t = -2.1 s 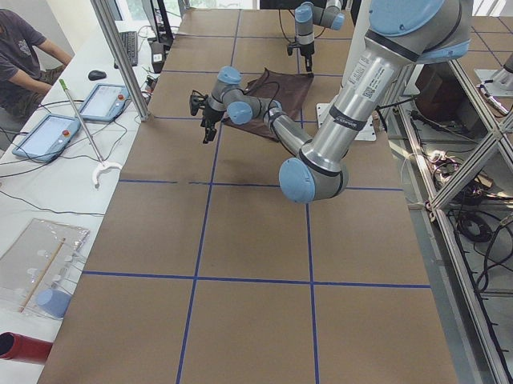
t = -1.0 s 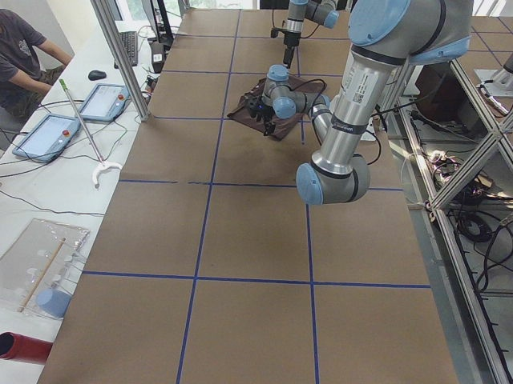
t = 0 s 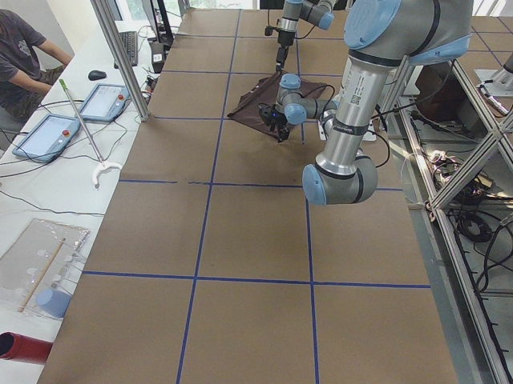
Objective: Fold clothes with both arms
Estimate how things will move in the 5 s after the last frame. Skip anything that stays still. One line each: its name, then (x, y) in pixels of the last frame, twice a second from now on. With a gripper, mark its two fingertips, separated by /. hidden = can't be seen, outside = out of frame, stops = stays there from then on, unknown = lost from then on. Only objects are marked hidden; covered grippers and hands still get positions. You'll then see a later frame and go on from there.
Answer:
dark brown cloth: (278, 104) (278, 104) (271, 109) (264, 114) (256, 119) (249, 120) (242, 121) (236, 122) stops
robot's left gripper: (279, 142)/(272, 131) (280, 142)/(274, 134) (278, 138)/(277, 137) (263, 139)/(263, 138) (219, 146)/(218, 145) (194, 136)/(194, 136) (188, 138)/(188, 137) (186, 137)/(186, 126) (197, 134)/(197, 119) (207, 129)/(206, 113) (208, 128)/(208, 112)
robot's right gripper: (278, 72)/(281, 69) (277, 72)/(281, 69) (277, 72)/(281, 69) (276, 72)/(280, 69) (276, 71)/(279, 68) (275, 70)/(279, 68) (275, 71)/(279, 68) (271, 73)/(274, 69) (263, 83)/(265, 75) (264, 97)/(263, 86) (274, 106)/(272, 95)

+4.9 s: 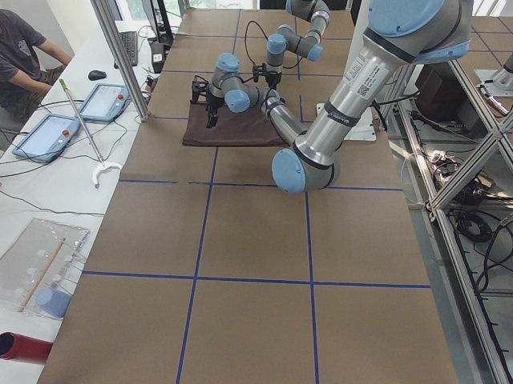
robot's right gripper: (272, 105)/(270, 94) (276, 108)/(274, 96) (277, 107)/(274, 94) (278, 104)/(275, 91) (279, 100)/(276, 87) (279, 94)/(276, 82) (276, 98)/(273, 86) (272, 106)/(269, 95) (274, 106)/(270, 95) (274, 104)/(271, 92) (274, 99)/(271, 87)

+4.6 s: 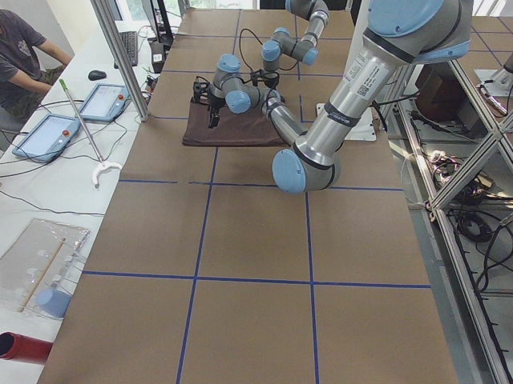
robot's left gripper: (210, 127)/(210, 112) (211, 126)/(210, 110) (211, 124)/(211, 109) (239, 132)/(235, 116) (277, 140)/(269, 127) (284, 144)/(275, 132) (286, 145)/(277, 134) (286, 145)/(279, 136) (283, 140)/(282, 139) (283, 133)/(283, 133) (282, 133)/(281, 132)
robot's right gripper: (273, 104)/(270, 92) (275, 97)/(272, 84) (271, 89)/(269, 76) (266, 86)/(264, 76) (267, 84)/(265, 75) (267, 84)/(265, 74) (267, 83)/(265, 74) (267, 82)/(265, 73) (267, 81)/(266, 72) (269, 82)/(269, 73) (275, 93)/(279, 84)

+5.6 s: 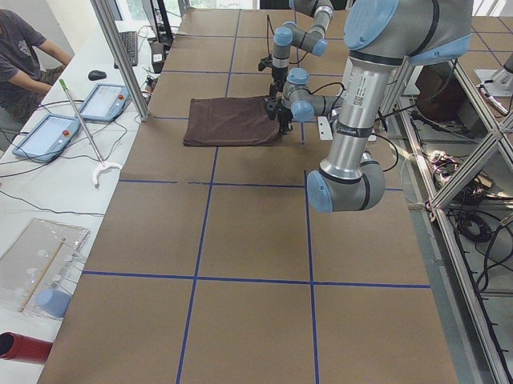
dark brown cloth: (236, 122) (235, 122) (235, 122) (235, 122) (235, 122) (235, 122) (235, 122) (236, 121) (238, 120) (245, 120) (248, 120)
robot's left gripper: (281, 133)/(280, 132) (280, 132)/(280, 132) (280, 132)/(279, 132) (279, 132)/(278, 131) (278, 132)/(278, 131) (278, 132)/(278, 131) (278, 131)/(278, 131) (278, 131)/(278, 131) (278, 127)/(278, 127) (289, 117)/(288, 117) (295, 112)/(295, 111)
robot's right gripper: (274, 102)/(281, 93) (277, 105)/(284, 96) (279, 108)/(285, 98) (279, 108)/(285, 99) (279, 108)/(285, 100) (280, 108)/(283, 102) (279, 107)/(281, 104) (279, 105)/(279, 105) (280, 101)/(281, 101) (289, 92)/(290, 91) (282, 87)/(282, 86)

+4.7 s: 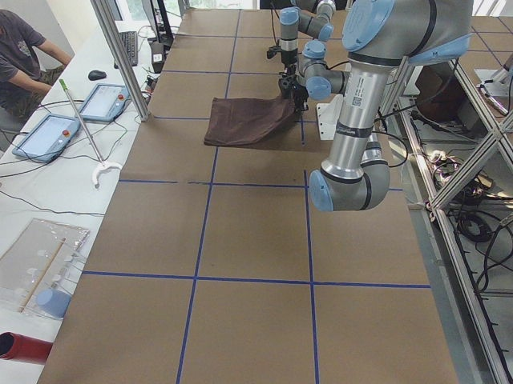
dark brown cloth: (251, 120) (246, 121) (240, 122) (237, 122) (235, 122) stops
robot's left gripper: (295, 114)/(295, 113) (284, 112)/(283, 112) (241, 119)/(241, 119) (226, 120)/(226, 120) (219, 125)/(219, 125) (192, 135)/(189, 122) (187, 139)/(185, 123) (192, 142)/(191, 125) stops
robot's right gripper: (290, 90)/(290, 89) (269, 86)/(269, 86) (243, 89)/(243, 89) (230, 92)/(230, 92) (222, 95)/(223, 94) (199, 93)/(205, 89) (196, 79)/(205, 72) (216, 90)/(223, 81) (234, 106)/(236, 96) (246, 114)/(247, 107) (249, 114)/(249, 108)

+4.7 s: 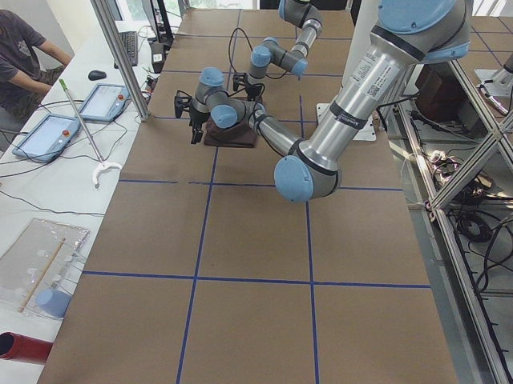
robot's left gripper: (193, 144)/(192, 127) (193, 144)/(192, 127) (193, 144)/(192, 127) (193, 143)/(192, 127) (193, 142)/(192, 126) (193, 142)/(192, 125) (193, 142)/(192, 126) (193, 141)/(191, 125) (191, 140)/(191, 123) (176, 172)/(184, 155) (172, 233)/(190, 216)
robot's right gripper: (249, 115)/(249, 109) (249, 114)/(249, 108) (250, 112)/(250, 111) (250, 110)/(250, 110) (242, 104)/(242, 104) (224, 95)/(224, 95) (205, 93)/(205, 86) (198, 77)/(199, 67) (206, 44)/(207, 37) (225, 19)/(224, 13) (239, 16)/(238, 9)

